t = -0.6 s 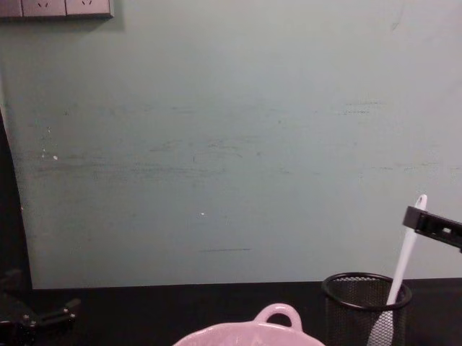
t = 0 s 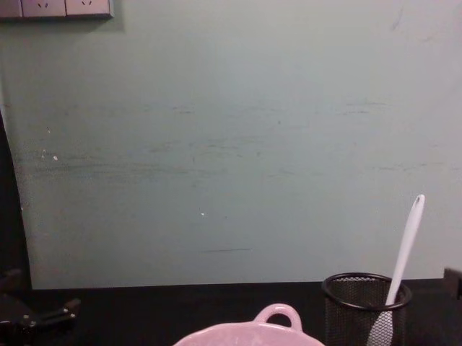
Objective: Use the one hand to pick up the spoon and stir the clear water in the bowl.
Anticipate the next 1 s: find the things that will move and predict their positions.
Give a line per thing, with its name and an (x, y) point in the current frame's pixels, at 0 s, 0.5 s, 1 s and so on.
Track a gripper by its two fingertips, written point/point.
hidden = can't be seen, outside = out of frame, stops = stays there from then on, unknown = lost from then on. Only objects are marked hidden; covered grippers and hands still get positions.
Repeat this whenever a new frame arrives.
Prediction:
robot's right gripper: (447, 278)/outside outside (461, 312)/outside

